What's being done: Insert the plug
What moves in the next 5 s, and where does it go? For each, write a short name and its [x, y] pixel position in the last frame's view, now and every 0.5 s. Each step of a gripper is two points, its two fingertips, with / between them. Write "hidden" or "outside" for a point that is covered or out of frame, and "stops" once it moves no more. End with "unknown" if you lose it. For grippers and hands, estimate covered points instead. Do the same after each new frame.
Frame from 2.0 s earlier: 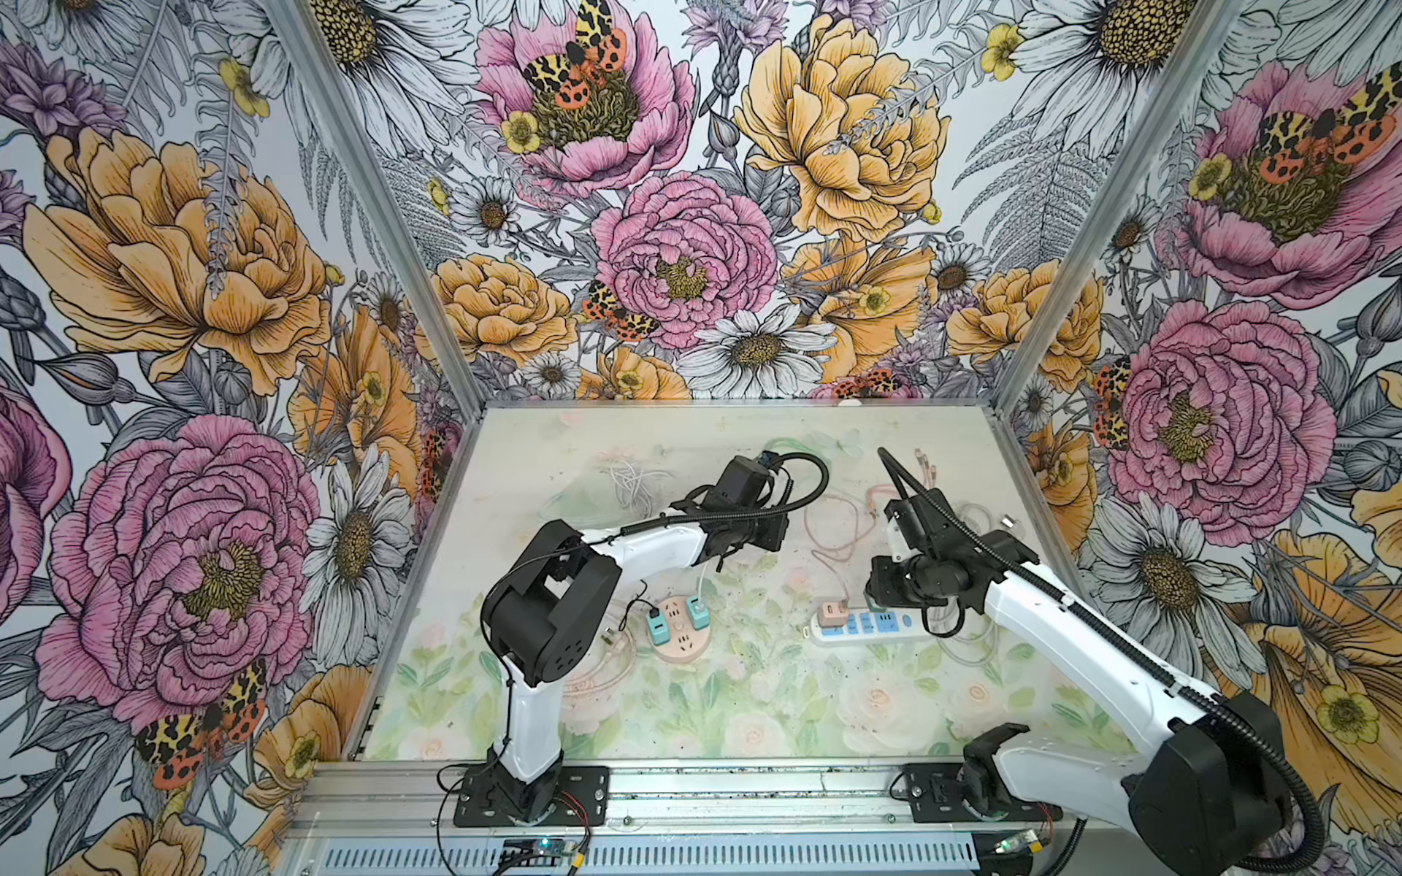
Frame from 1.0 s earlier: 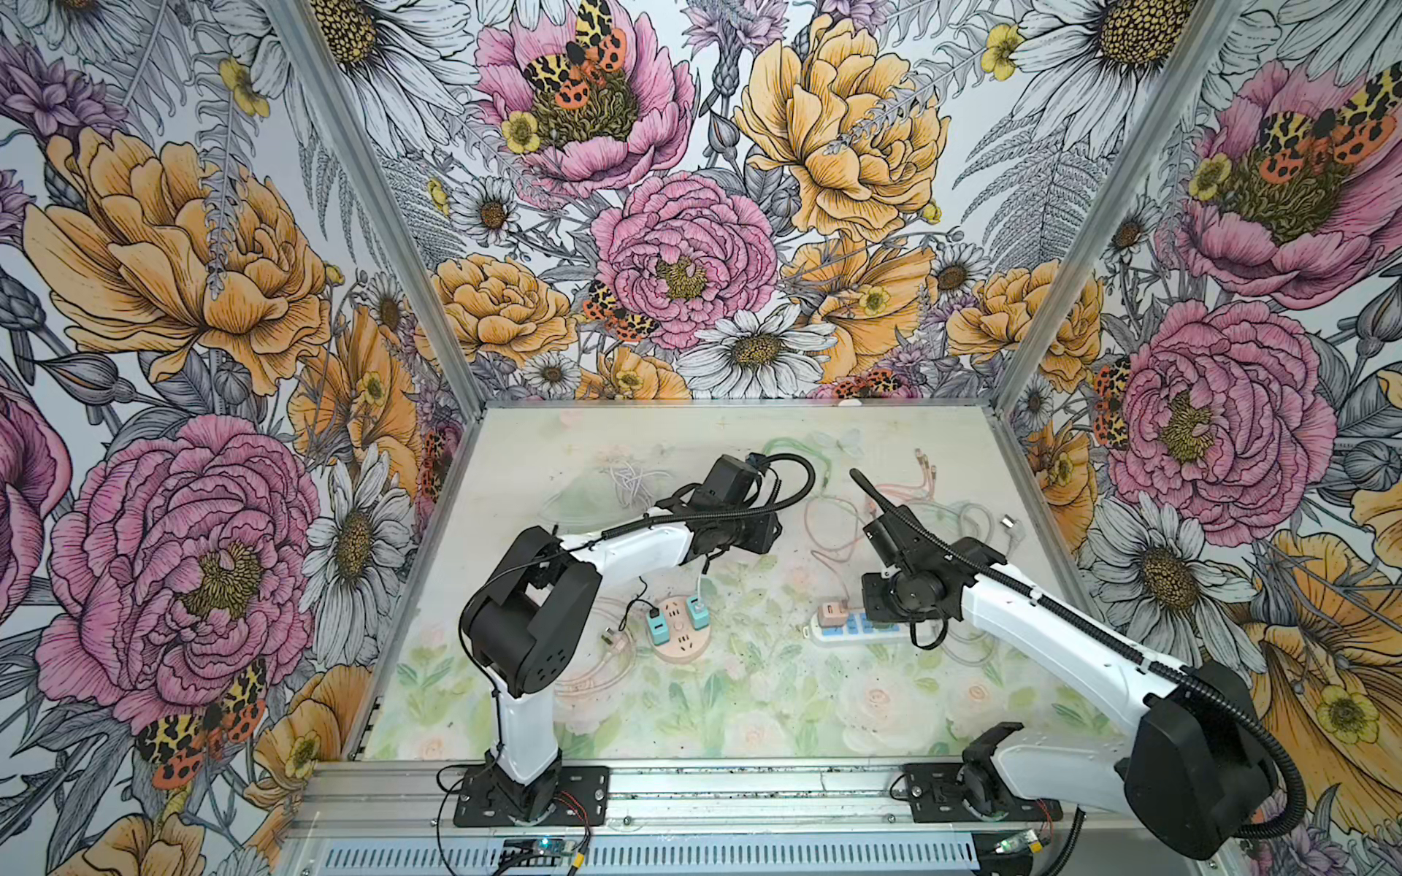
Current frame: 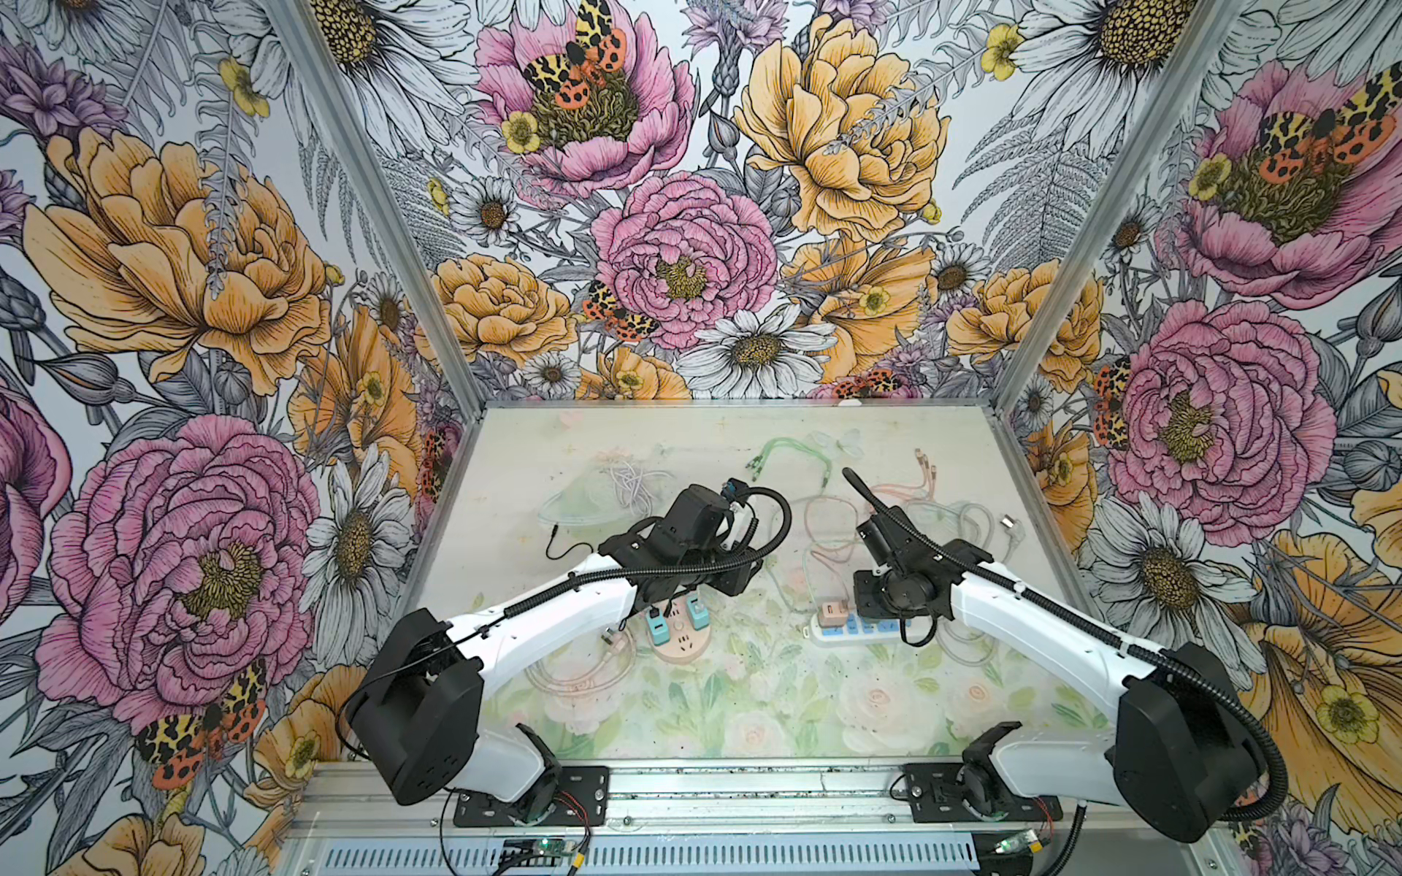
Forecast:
white power strip: [868, 626] [868, 627] [868, 631] [862, 627] [843, 607] [824, 584] [825, 594] stops
pink charger plug: [833, 613] [833, 615] [833, 620] [828, 615] [809, 593] [785, 571] [787, 581] stops
left gripper: [738, 569]/[745, 583] [735, 572]/[742, 585] [733, 572]/[740, 585] [727, 572]/[733, 585] [710, 570]/[719, 583] [694, 567]/[705, 580] [694, 567]/[705, 580] [694, 566]/[706, 579] [691, 556]/[707, 571] [646, 521]/[671, 534] [556, 474]/[593, 483]
right gripper: [863, 613]/[872, 600] [864, 617]/[872, 604] [864, 623]/[872, 610] [856, 623]/[865, 609] [836, 608]/[845, 593] [813, 588]/[822, 572] [816, 596]/[825, 581] [822, 602]/[829, 585] [838, 598]/[840, 573] [882, 559]/[886, 530] [925, 507]/[940, 480]

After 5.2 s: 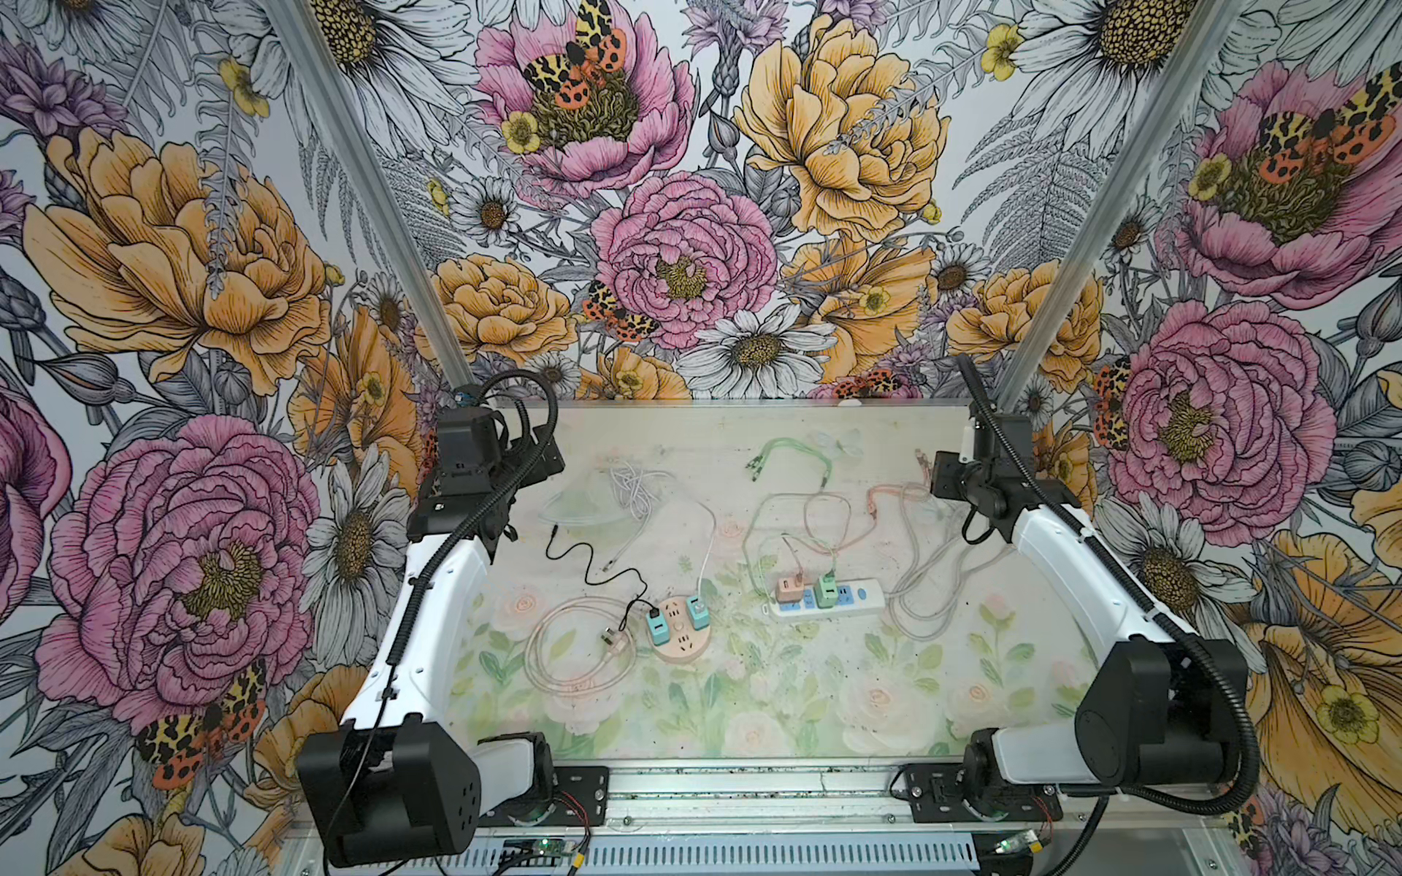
left gripper: [513, 456]/[552, 462] [505, 463]/[547, 465] [501, 477]/[549, 474] [500, 495]/[554, 485] [500, 512]/[559, 497] [508, 510]/[569, 499] stops
right gripper: [935, 488]/[955, 464] [937, 506]/[961, 485] [933, 510]/[965, 494] [927, 506]/[968, 495] [920, 502]/[970, 497] [911, 510]/[962, 504] stops

